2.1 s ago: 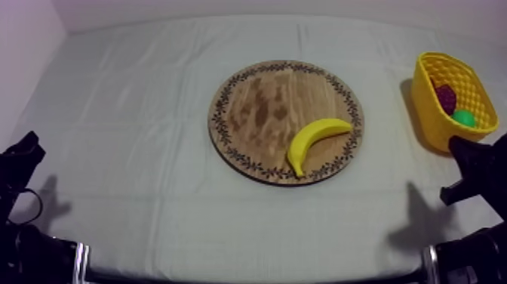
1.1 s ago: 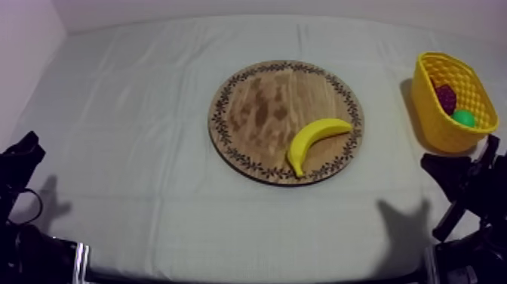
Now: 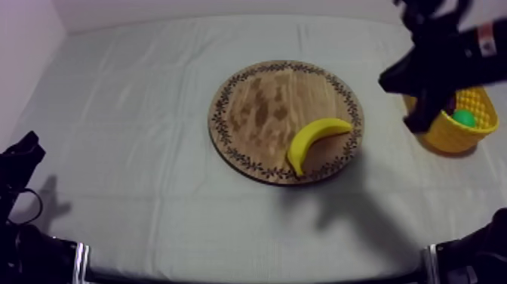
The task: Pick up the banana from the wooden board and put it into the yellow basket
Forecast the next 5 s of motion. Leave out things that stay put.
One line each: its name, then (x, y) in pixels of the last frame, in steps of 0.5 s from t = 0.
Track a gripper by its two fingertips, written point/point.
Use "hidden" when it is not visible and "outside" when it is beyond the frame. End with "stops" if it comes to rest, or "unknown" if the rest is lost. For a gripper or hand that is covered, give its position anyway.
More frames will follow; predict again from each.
yellow banana: (314, 138) (314, 138) (314, 138) (314, 138) (314, 138) (314, 138) (314, 138) (314, 138) (313, 138) (312, 131) (312, 107)
robot's right gripper: (387, 79)/(387, 78) (345, 60)/(345, 60) (345, 57)/(345, 57) (343, 58)/(340, 51) (356, 83)/(338, 26) (345, 118)/(328, 60) (328, 144)/(314, 92) (311, 145)/(301, 100) (312, 145)/(305, 112) (312, 141)/(308, 122) (312, 114)/(309, 93)

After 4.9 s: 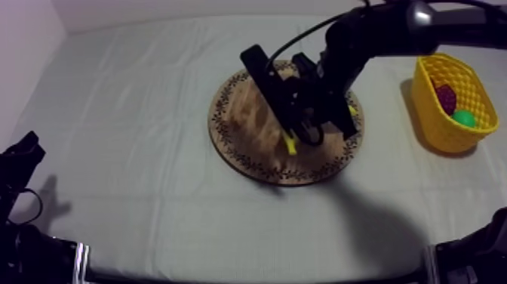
yellow banana: (314, 117) (306, 63) (309, 50) (365, 23) (444, 38) (484, 60) (464, 78) (459, 88) (461, 89) hidden hidden
robot's right gripper: (312, 123)/(309, 103) (309, 63)/(307, 40) (315, 52)/(315, 29) (361, 28)/(368, 11) (439, 40)/(452, 31) (479, 59)/(493, 55) (465, 81)/(479, 78) (449, 93)/(480, 89) (460, 81)/(490, 77) (491, 61)/(505, 59) (495, 65)/(497, 65)

